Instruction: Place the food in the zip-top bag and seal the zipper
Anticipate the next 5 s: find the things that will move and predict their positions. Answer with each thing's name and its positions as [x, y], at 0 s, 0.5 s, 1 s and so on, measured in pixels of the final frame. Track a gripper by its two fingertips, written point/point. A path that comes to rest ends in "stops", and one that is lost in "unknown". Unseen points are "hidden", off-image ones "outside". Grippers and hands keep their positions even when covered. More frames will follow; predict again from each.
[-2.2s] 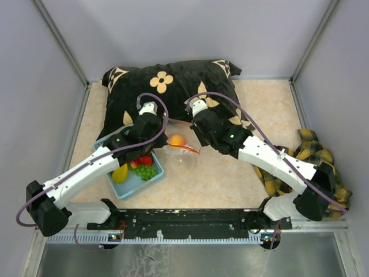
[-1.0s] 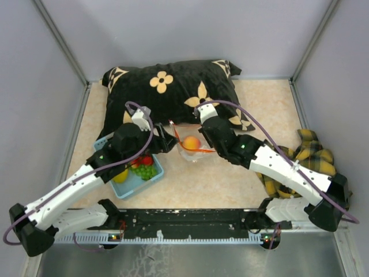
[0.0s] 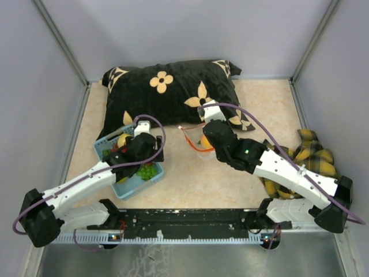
clear zip-top bag with orange zipper: [202, 141] [201, 142] [201, 143] [200, 143] [195, 142] [190, 141] [188, 140] [187, 141] [186, 143] [184, 144] [182, 144]
orange peach: [208, 142] [205, 144] [204, 145] [203, 145] [198, 144] [193, 142] [191, 141] [193, 140] [195, 138] hidden hidden
red fruit bunch with green leaves: [141, 159] hidden hidden [148, 158] [150, 150] [162, 142] [174, 139] [179, 142] [177, 146] [177, 144] [175, 139]
robot's left gripper: [142, 151]/[161, 151] [142, 148]/[157, 148] [148, 148]/[150, 148] [143, 142]/[143, 142] [140, 135]/[140, 135] [153, 128]/[153, 128] [162, 123]/[163, 123] [167, 130]/[167, 130] [166, 131]/[166, 131] [165, 129]/[165, 129] [162, 125]/[162, 124]
robot's right gripper: [221, 125]/[221, 125] [219, 126]/[219, 126] [218, 127]/[218, 127] [218, 127]/[218, 127] [214, 128]/[214, 128] [207, 129]/[207, 129] [202, 133]/[202, 133] [198, 135]/[198, 135] [195, 134]/[195, 133] [190, 137]/[191, 137] [186, 140]/[187, 140]

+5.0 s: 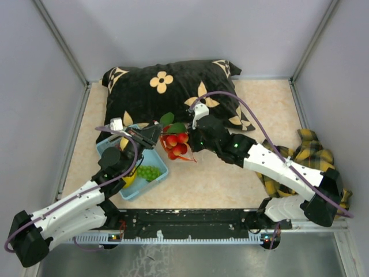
clear zip-top bag with orange zipper: [182, 144] [180, 147] [179, 147] [175, 147] [176, 149] [176, 150] [178, 151] [186, 152] stops
red fruit bunch with green leaves: [175, 139] [174, 143] [173, 144] [175, 145] [179, 147] [180, 149] [183, 153] [187, 156] stops
robot's left gripper: [162, 124]/[162, 124] [162, 130]/[162, 130] [160, 133]/[161, 133] [166, 134]/[167, 134] [173, 140]/[174, 141] [171, 142]/[171, 142] [173, 145]/[176, 146] [178, 153]/[185, 157] [169, 157]/[180, 161] [169, 165]/[177, 166] [175, 166]/[184, 167]

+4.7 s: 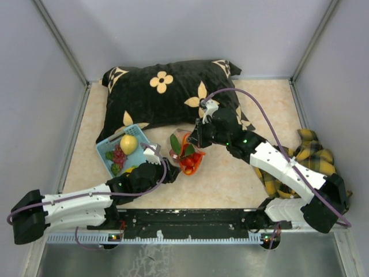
clear zip-top bag with orange zipper: [186, 152] [187, 150] [189, 148] [187, 152] [185, 154] [184, 156] [184, 156] [186, 156] [185, 159] [184, 157] [184, 155]
orange peach: hidden hidden hidden hidden hidden hidden hidden hidden [178, 145] [174, 146] [169, 146]
red fruit bunch with green leaves: [187, 156] [187, 153] [186, 148] [183, 151] [182, 155] [182, 157] [183, 157] [187, 161] [186, 165] [186, 162] [186, 159]
robot's left gripper: [172, 167]/[181, 168] [180, 167]/[182, 167] [176, 152]/[176, 152] [172, 158]/[172, 158] [171, 159]/[171, 159] [171, 159]/[171, 159] [171, 159]/[171, 159] [174, 153]/[174, 153] [177, 151]/[177, 151] [179, 152]/[179, 152] [176, 153]/[176, 153]
robot's right gripper: [188, 139]/[188, 139] [188, 139]/[188, 139] [197, 140]/[197, 140] [195, 150]/[202, 146] [174, 135]/[183, 129] [169, 138]/[174, 135] [172, 136]/[172, 136] [180, 150]/[180, 150] [181, 154]/[181, 154] [178, 145]/[178, 144] [179, 146]/[186, 141]

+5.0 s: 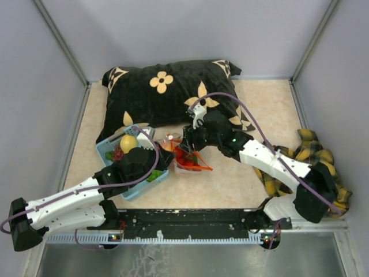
clear zip-top bag with orange zipper: [184, 155] [183, 155] [182, 155] [182, 155] [182, 155] [182, 155] [184, 153] [194, 144] [200, 141] [202, 142] [204, 142]
orange peach: [168, 146] [168, 147] [168, 147] [168, 146] [169, 145] [169, 145] [171, 145] [183, 141] [193, 139] [196, 140] [197, 140]
red fruit bunch with green leaves: [186, 159] [185, 158] [185, 158] [185, 158] [186, 159] [185, 158] [188, 156] [201, 147] [209, 144] [211, 144] [213, 144]
robot's left gripper: [175, 153]/[175, 153] [175, 153]/[175, 153] [175, 153]/[175, 153] [175, 154]/[175, 154] [174, 153]/[174, 153] [174, 153]/[174, 153] [173, 153]/[173, 153] [175, 140]/[175, 140] [179, 145]/[179, 145] [183, 145]/[183, 145] [182, 150]/[182, 150]
robot's right gripper: [179, 146]/[187, 141] [193, 150]/[203, 142] [197, 160]/[208, 151] [201, 152]/[213, 143] [201, 144]/[212, 137] [195, 159]/[205, 149] [204, 159]/[204, 158] [217, 126]/[217, 126] [220, 131]/[220, 131] [223, 130]/[223, 130] [226, 126]/[227, 126]

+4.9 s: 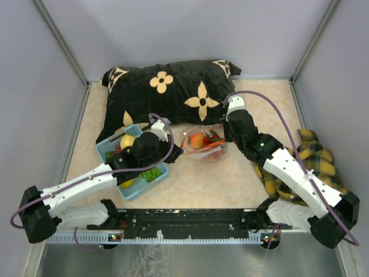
green grape bunch: [149, 173] [149, 173] [149, 173] [149, 173] [149, 173] [149, 173] [150, 172] [152, 171] [152, 170] [152, 169] [150, 160]
robot's left gripper: [182, 150]/[182, 150] [180, 148]/[187, 150] [155, 155]/[167, 155] [129, 171]/[146, 169] [125, 174]/[143, 171] [128, 175]/[146, 173] [140, 166]/[157, 161] [140, 174]/[152, 164] [140, 170]/[151, 163] [148, 164]/[153, 161] [147, 154]/[148, 154]
robot's right gripper: [227, 127]/[227, 127] [225, 125]/[225, 125] [224, 125]/[224, 125] [223, 126]/[223, 125] [221, 127]/[221, 126] stops

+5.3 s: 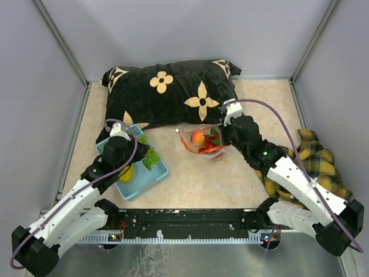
green grape bunch: [148, 154] [163, 143] [187, 144] [198, 142] [204, 140] [206, 138] [205, 136] hidden [205, 139] [204, 141] [204, 142]
robot's left gripper: [146, 147]/[147, 146] [162, 136]/[163, 136] [190, 139]/[190, 140] [200, 139]/[201, 140] [204, 139]/[205, 140] [205, 136]/[205, 137] [199, 131]/[199, 133] [199, 125]/[202, 135] [190, 119]/[199, 134] [155, 134]/[175, 143] [130, 150]/[151, 149]

